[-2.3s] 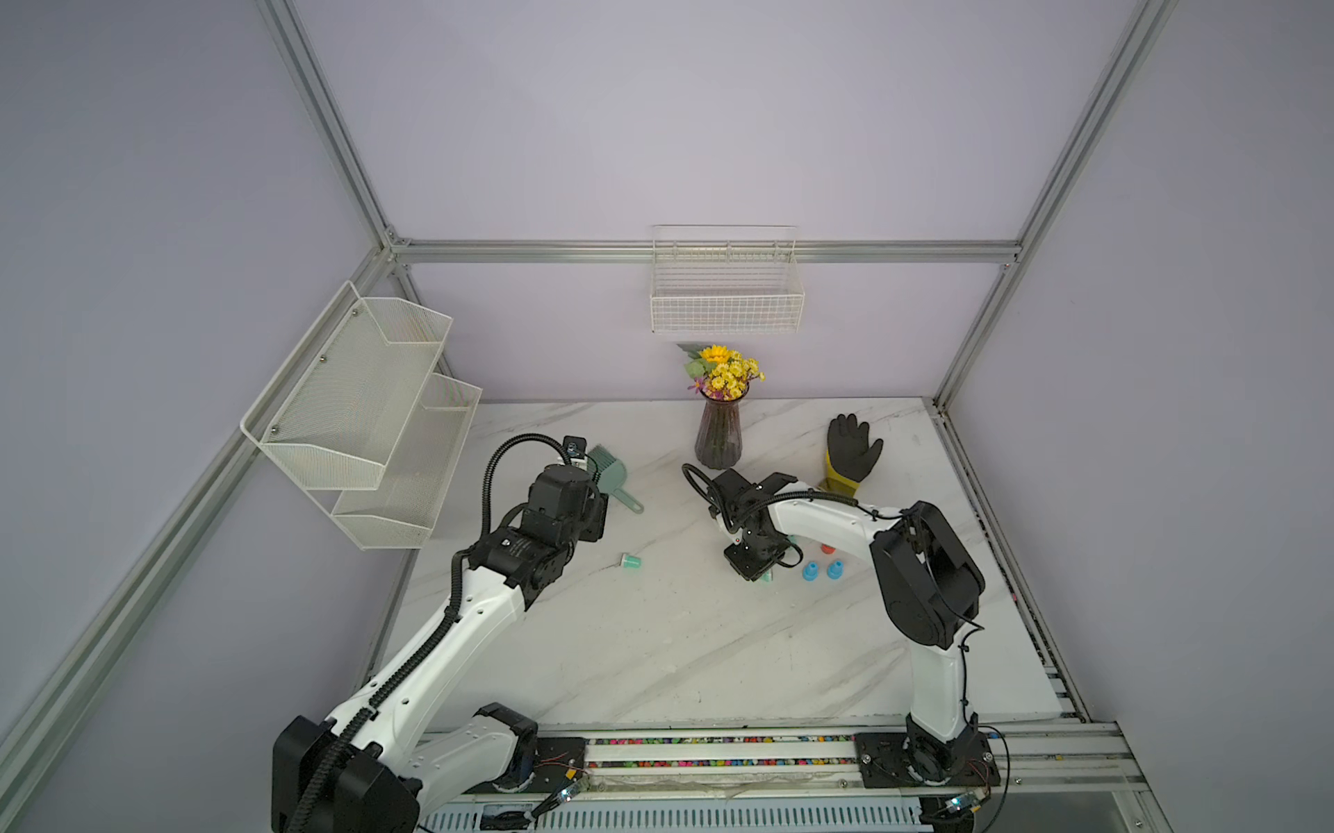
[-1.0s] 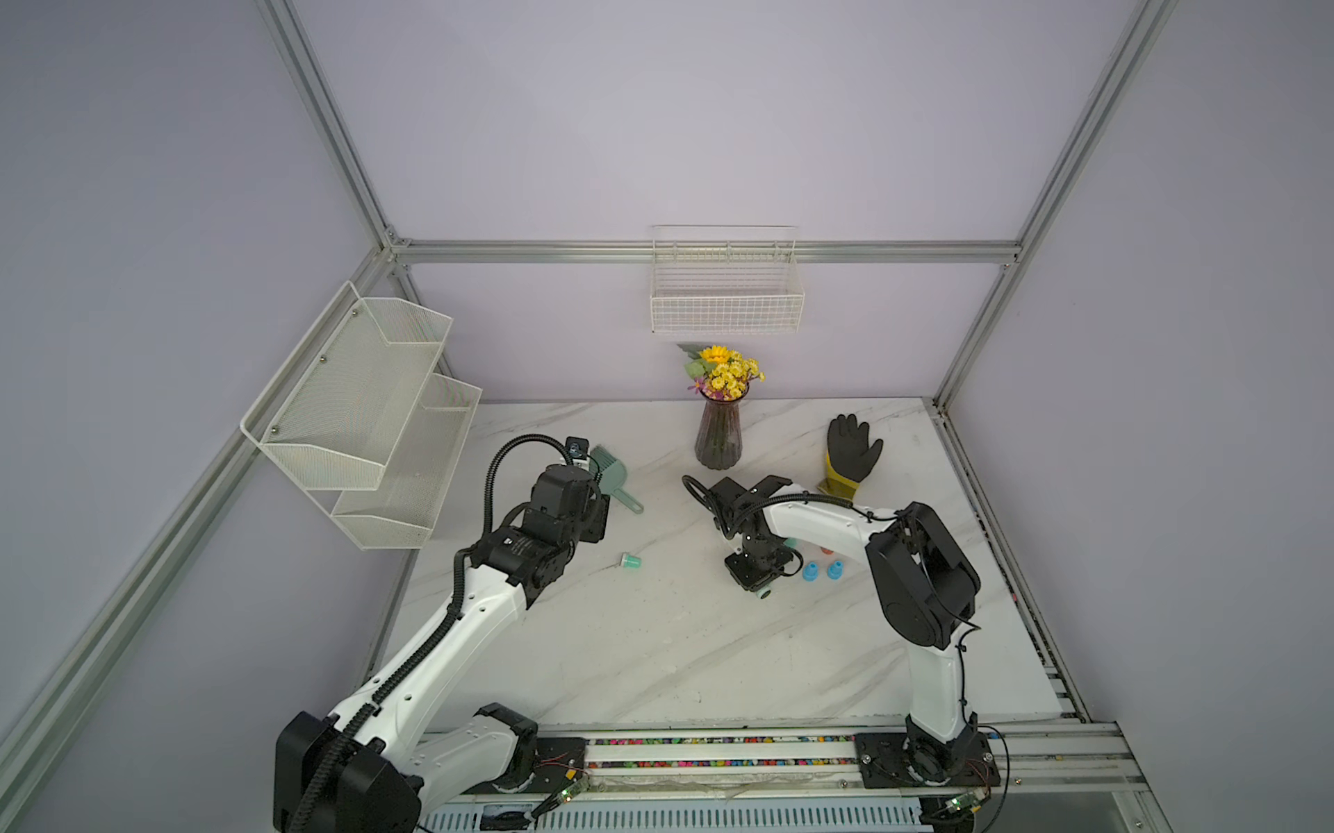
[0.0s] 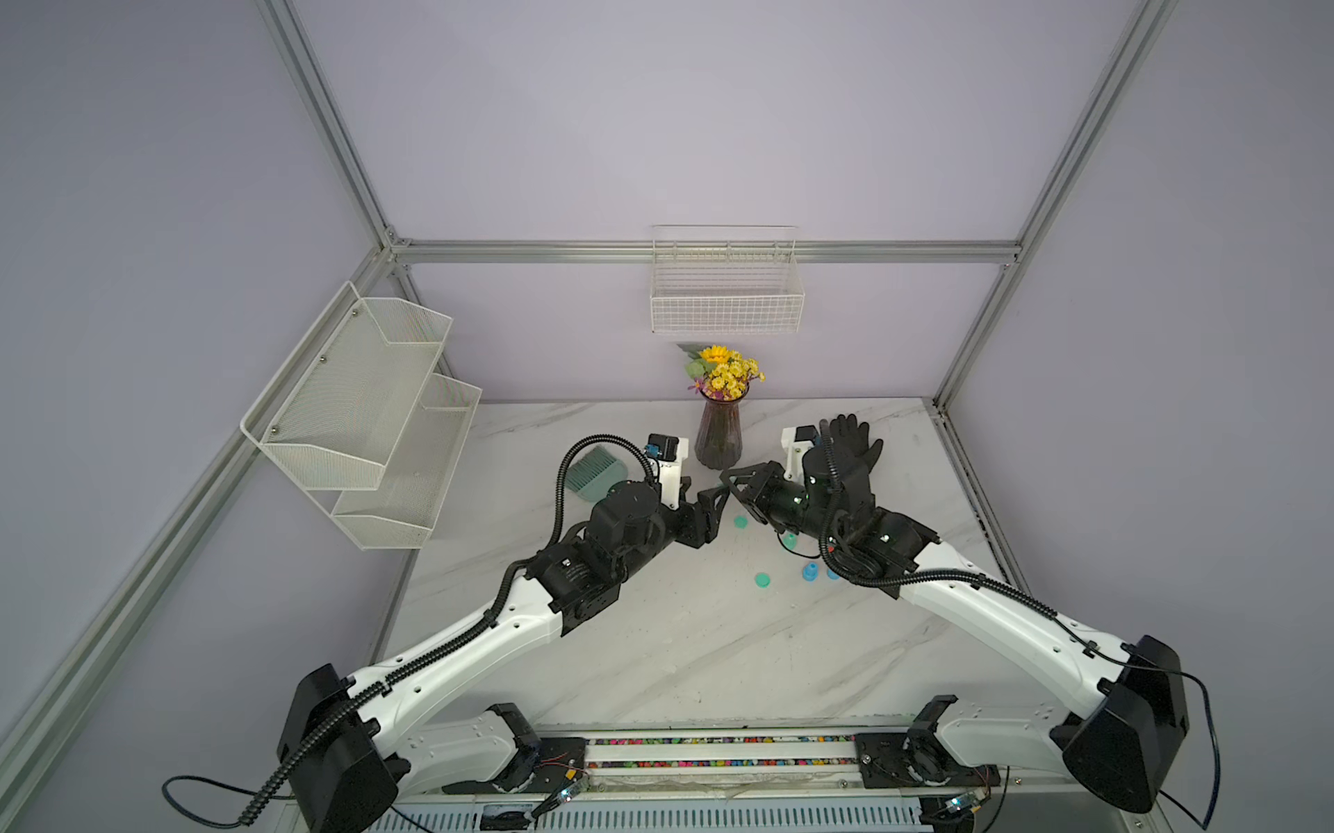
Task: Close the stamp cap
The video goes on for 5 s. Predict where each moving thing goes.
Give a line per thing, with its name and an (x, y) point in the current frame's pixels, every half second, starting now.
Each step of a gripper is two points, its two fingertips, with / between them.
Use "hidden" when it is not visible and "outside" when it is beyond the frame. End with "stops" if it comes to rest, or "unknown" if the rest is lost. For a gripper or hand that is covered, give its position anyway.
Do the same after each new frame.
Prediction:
small green stamp: (725, 483) (719, 483) (715, 485) (727, 497) (740, 519) (739, 520) (736, 518) (736, 516) hidden hidden hidden
robot's left gripper: (693, 480)/(728, 490) (705, 479)/(731, 490) (712, 485)/(726, 492) (723, 502)/(733, 516) (733, 514)/(740, 531) (734, 515)/(741, 531) (732, 508)/(742, 533) (634, 467)/(684, 507) (566, 486)/(617, 506) stops
robot's right gripper: (723, 476)/(728, 481) (722, 472)/(724, 479) (717, 476)/(718, 484) (754, 458)/(751, 470) (755, 495)/(749, 501) (748, 513)/(744, 517) (738, 516)/(736, 518) (737, 521)/(743, 522) (761, 573)/(770, 572) stops

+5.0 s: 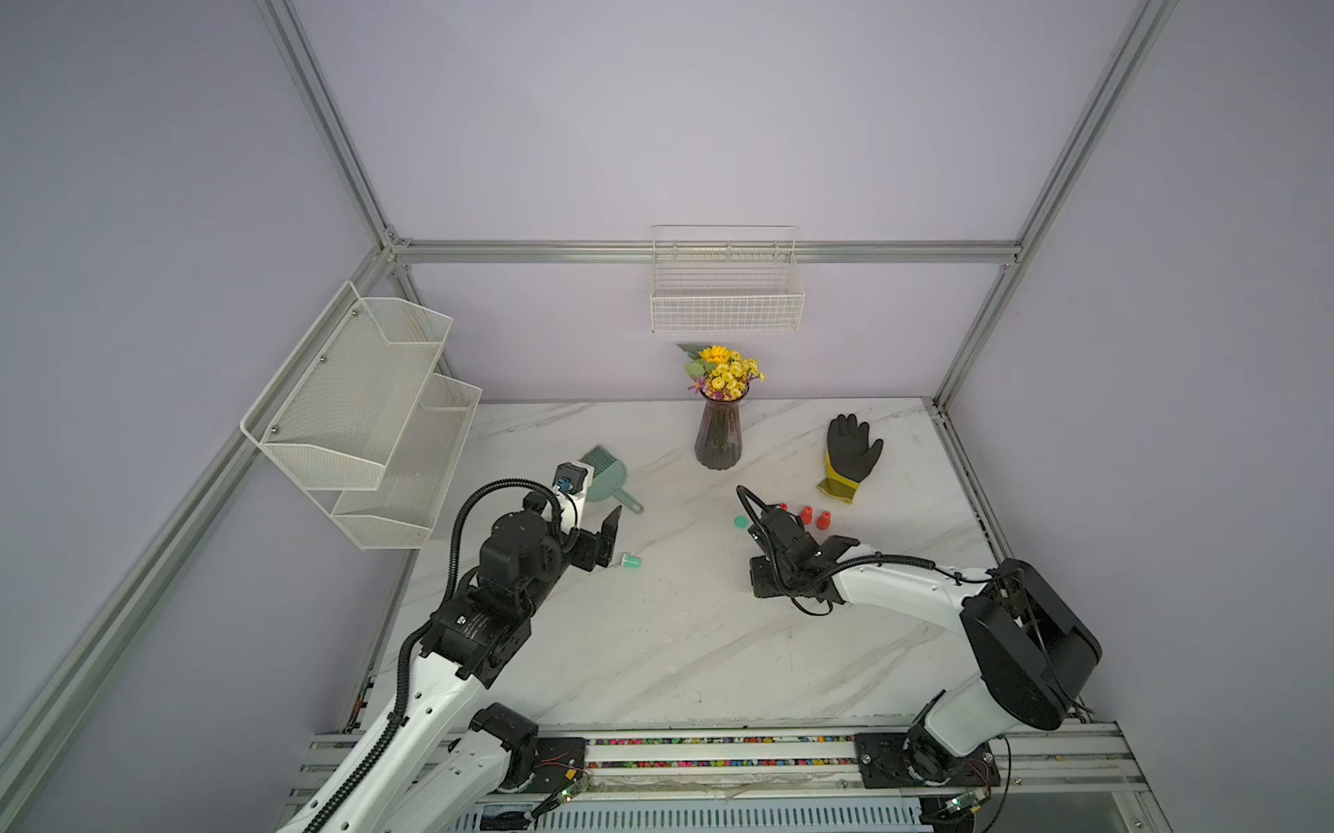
small green stamp: (630, 560) (630, 560) (630, 560) (630, 560) (630, 560) hidden (630, 560) (630, 560) (648, 549) (683, 528) (695, 521)
robot's left gripper: (568, 488)/(618, 508) (567, 488)/(618, 508) (569, 489)/(619, 509) (569, 491)/(619, 511) (618, 511)/(648, 532) (620, 539)/(631, 573) (628, 541)/(632, 570) (628, 557)/(630, 575) (639, 559)/(640, 570) (684, 514)/(686, 528) (692, 509)/(694, 524)
robot's right gripper: (762, 576)/(771, 575) (759, 571)/(767, 569) (757, 568)/(765, 568) (752, 577)/(773, 575) (750, 544)/(773, 542) (748, 542)/(772, 540) (746, 542)/(769, 540) (747, 542)/(770, 539) (739, 537)/(762, 536) (697, 519)/(712, 527) (688, 507)/(695, 513)

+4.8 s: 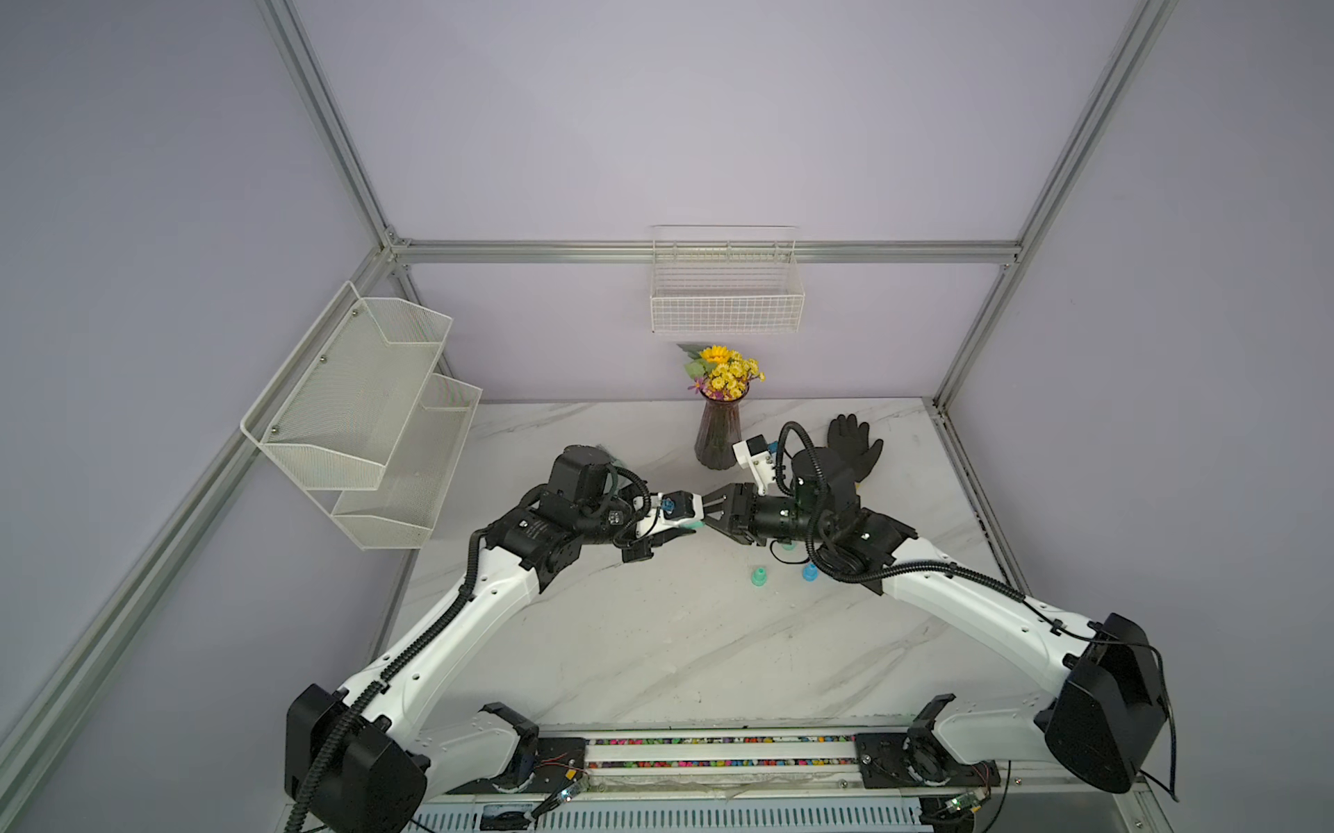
small green stamp: (694, 523) (696, 518) (692, 512) hidden hidden hidden hidden hidden hidden (742, 519) (742, 519)
robot's left gripper: (691, 513)/(693, 528) (690, 503)/(692, 518) (676, 487)/(687, 527) (628, 492)/(652, 530) (623, 494)/(649, 532) (624, 494)/(649, 532) (623, 494)/(649, 532) (623, 494)/(649, 533) (623, 494)/(650, 533) (611, 478)/(648, 517) (519, 505)/(572, 513)
robot's right gripper: (689, 507)/(698, 514) (689, 510)/(695, 514) (694, 505)/(699, 508) (736, 500)/(744, 500) (740, 507)/(748, 507) (740, 514)/(748, 514) (739, 519)/(747, 518) (742, 521)/(750, 519) (738, 521)/(749, 518) (750, 488)/(779, 484) (870, 505)/(921, 517)

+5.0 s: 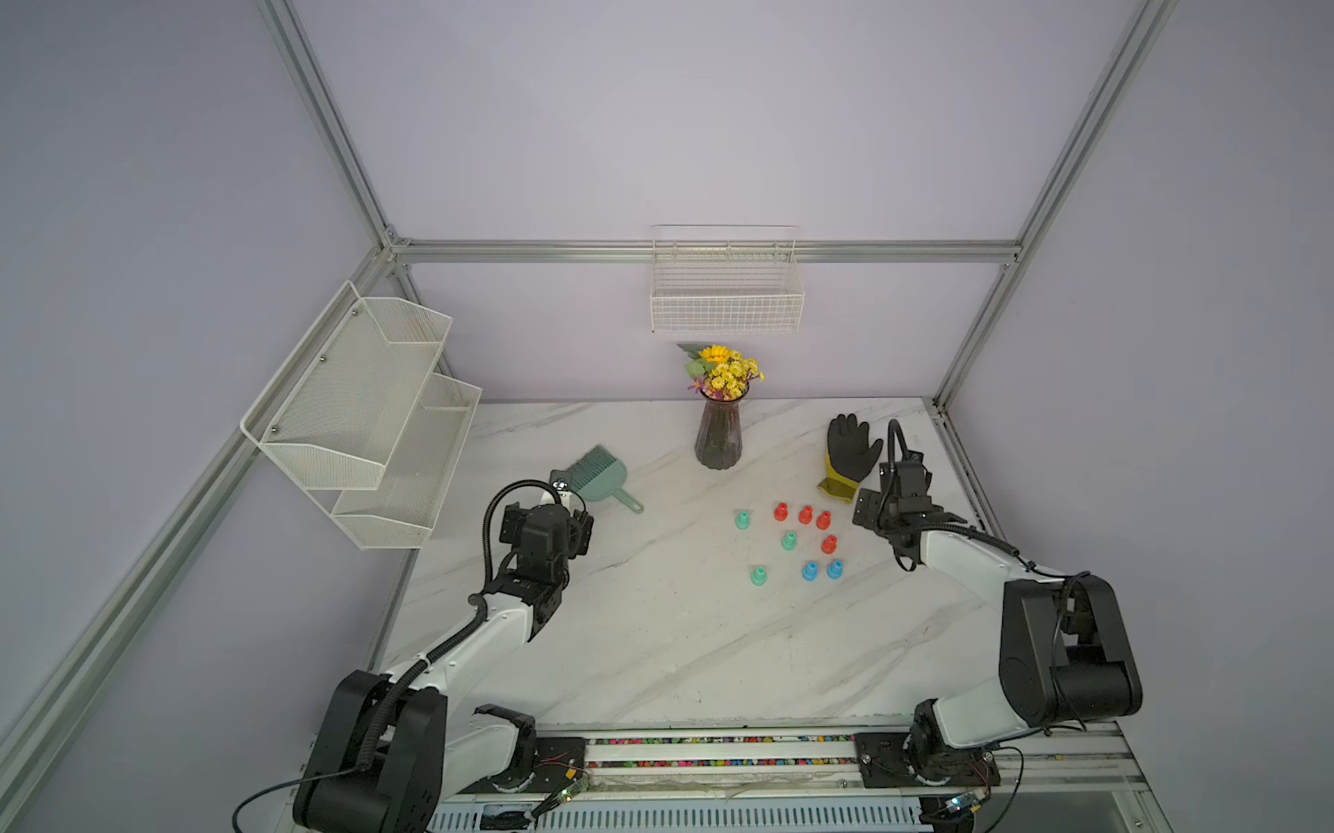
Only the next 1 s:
robot's right gripper: (870, 505)/(921, 517) (865, 524)/(912, 537) (848, 494)/(893, 499)

